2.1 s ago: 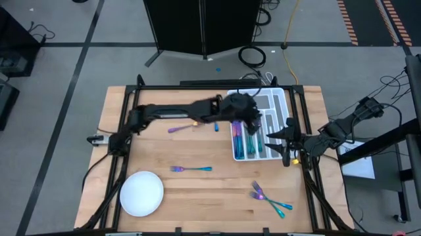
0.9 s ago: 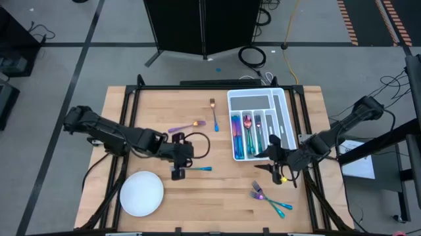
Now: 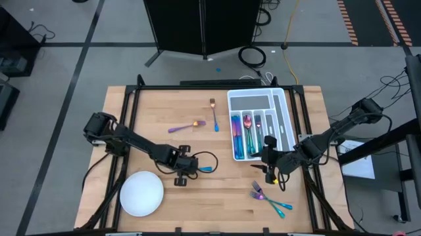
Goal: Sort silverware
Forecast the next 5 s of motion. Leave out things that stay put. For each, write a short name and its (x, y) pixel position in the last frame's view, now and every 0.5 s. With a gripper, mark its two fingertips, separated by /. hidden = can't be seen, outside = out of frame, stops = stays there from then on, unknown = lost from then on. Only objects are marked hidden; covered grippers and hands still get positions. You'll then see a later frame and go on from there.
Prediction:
iridescent fork with teal handle: (191, 168) (191, 168) (200, 163) (215, 150) (232, 132) (245, 133) (259, 134) stops
robot's left gripper: (190, 166)/(190, 170) (189, 169)/(189, 169) (198, 163)/(198, 163) (216, 147)/(215, 147) (236, 132)/(236, 132) (262, 131)/(262, 131) (261, 134)/(261, 134) (258, 131)/(258, 131) (260, 131)/(260, 131) (262, 130)/(259, 131) (260, 126)/(257, 129)
robot's right gripper: (251, 165)/(251, 157) (251, 165)/(251, 157) (253, 163)/(253, 155) (260, 147)/(262, 140) (270, 132)/(274, 127) (275, 129)/(280, 124) stops

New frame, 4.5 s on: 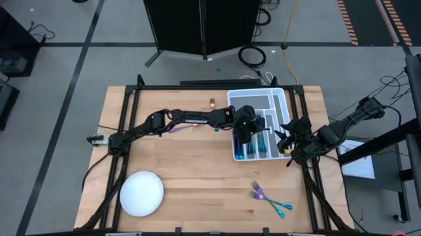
iridescent fork with purple handle: (187, 127) (187, 127) (187, 127) (187, 127) (187, 127) (187, 127) (187, 127) (191, 128) (208, 136) (219, 159) (228, 163)
robot's left gripper: (262, 130)/(259, 131) (260, 126)/(257, 129) (211, 116)/(210, 120) (191, 122)/(192, 125) (191, 125)/(192, 128) (192, 124)/(192, 127) (191, 125)/(191, 128) (194, 125)/(194, 125) (212, 138)/(212, 138) (221, 160)/(221, 161) (229, 164)/(229, 165)
robot's right gripper: (275, 130)/(280, 125) (275, 131)/(280, 126) (269, 136)/(273, 131) (266, 148)/(269, 141) (261, 153)/(264, 146) (260, 155)/(262, 148) (259, 157)/(261, 151) (259, 158)/(261, 151) (258, 158)/(260, 151) (246, 159)/(247, 150) (243, 167)/(242, 158)

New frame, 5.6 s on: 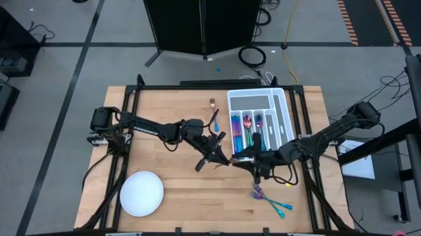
iridescent fork with purple handle: (229, 163) (230, 157) (230, 151) (232, 145) (237, 138) (249, 129) (260, 127) (258, 127) (258, 128) (259, 129) (260, 131)
robot's left gripper: (229, 164)/(229, 165) (230, 163)/(230, 163) (232, 151)/(232, 152) (233, 145)/(233, 145) (237, 130)/(237, 130) (252, 127)/(252, 127) (263, 125)/(263, 125) (260, 123)/(260, 123) (259, 124)/(259, 124) stops
robot's right gripper: (233, 165)/(232, 157) (232, 161)/(232, 161) (235, 144)/(235, 144) (235, 145)/(236, 142) (255, 150)/(256, 138) (267, 151)/(267, 140) stops

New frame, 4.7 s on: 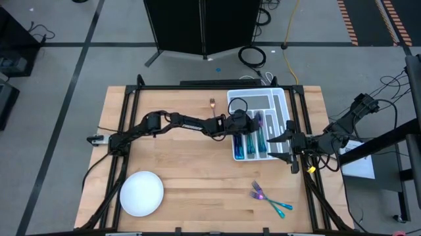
robot's left gripper: (259, 126)/(261, 125) (258, 126)/(260, 125) (257, 127)/(259, 126) (255, 118)/(258, 120) (252, 113)/(254, 116) (258, 112)/(260, 115) (249, 105)/(251, 108) (215, 82)/(218, 86) (198, 111)/(199, 114) (198, 113)/(199, 117) (198, 114)/(199, 118)
robot's right gripper: (268, 153)/(268, 142) (268, 154)/(267, 142) (268, 154)/(267, 143) (268, 156)/(267, 144) (267, 154)/(267, 143) (267, 152)/(267, 141) (268, 145)/(269, 135) (266, 139)/(271, 133) (260, 136)/(267, 132) (255, 135)/(261, 132) (258, 134)/(260, 133)

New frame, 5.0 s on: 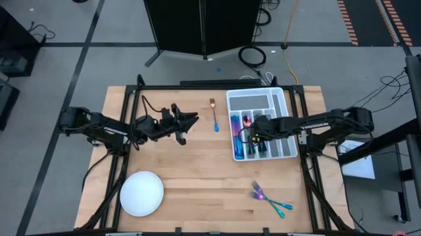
robot's left gripper: (198, 114)/(199, 118) (199, 114)/(200, 118) (199, 114)/(200, 118) (199, 114)/(200, 118) (199, 114)/(200, 118) (199, 114)/(200, 118) (202, 117)/(203, 120) (209, 114)/(212, 116) (215, 111)/(218, 111) (213, 107)/(216, 107) (213, 114)/(216, 115)
robot's right gripper: (258, 134)/(260, 133) (256, 136)/(259, 135) (257, 135)/(257, 135) (259, 132)/(259, 132) (263, 128)/(263, 128) (259, 126)/(262, 126) (258, 124)/(263, 123) (256, 129)/(260, 126) (257, 136)/(261, 133) (259, 138)/(263, 135) (259, 141)/(262, 137)

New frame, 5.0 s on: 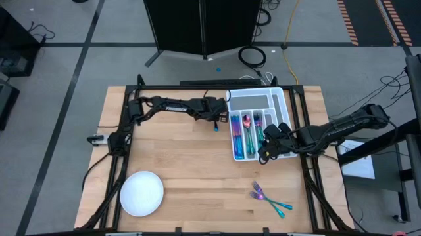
copper-headed fork with blue handle: (214, 115) (214, 114) (213, 114) (219, 125) (229, 143) (232, 152) (233, 158) (233, 149) (232, 158) (233, 162) (236, 168)
robot's left gripper: (213, 114)/(216, 115) (213, 114)/(216, 115) (215, 115)/(215, 115) (220, 106)/(220, 106) (230, 130)/(230, 130) (229, 166)/(229, 166) (233, 160)/(233, 160) (234, 150)/(234, 151) (233, 158)/(233, 158) (233, 158)/(233, 158) (225, 144)/(225, 147)
robot's right gripper: (259, 141)/(262, 137) (259, 141)/(262, 137) (259, 141)/(263, 138) (259, 141)/(262, 137) (256, 140)/(258, 135) (252, 161)/(252, 154) (250, 154)/(251, 152) (248, 149)/(247, 149) (246, 141)/(245, 140) (243, 141)/(243, 141) (245, 148)/(245, 148)

